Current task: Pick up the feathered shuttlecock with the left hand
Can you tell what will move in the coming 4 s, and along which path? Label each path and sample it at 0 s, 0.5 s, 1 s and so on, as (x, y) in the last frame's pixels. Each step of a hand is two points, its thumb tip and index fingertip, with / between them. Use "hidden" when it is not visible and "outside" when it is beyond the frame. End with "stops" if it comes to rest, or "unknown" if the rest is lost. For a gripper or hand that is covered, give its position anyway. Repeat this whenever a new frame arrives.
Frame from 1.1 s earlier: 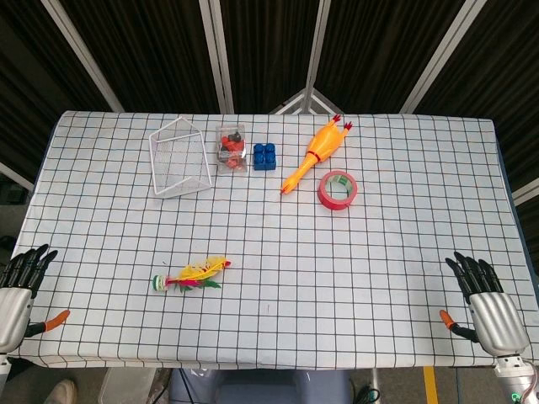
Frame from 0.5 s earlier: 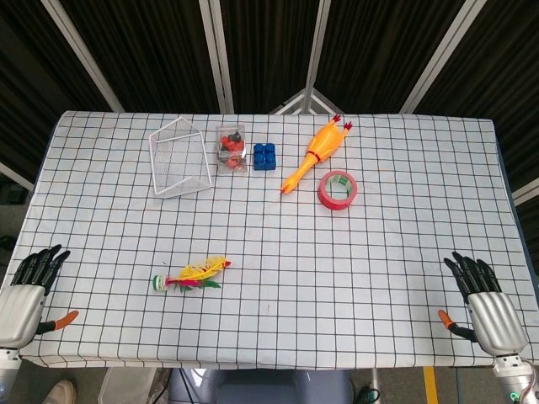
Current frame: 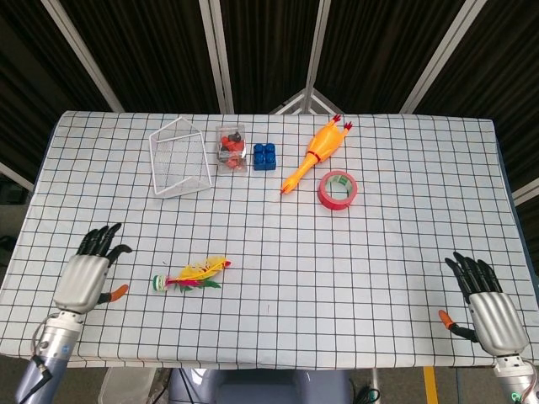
colorful feathered shuttlecock: (193, 275) (193, 275) (193, 275) (193, 275) (193, 275) (197, 266) (203, 254) (200, 249) (197, 249)
left robot hand: (127, 286)/(131, 251) (196, 282)/(200, 256) (212, 267)/(215, 256) (210, 264)/(211, 253) (219, 271)/(220, 261) (221, 269)/(221, 263) (214, 264)/(215, 259) (196, 257)/(197, 252) (187, 256)/(189, 251)

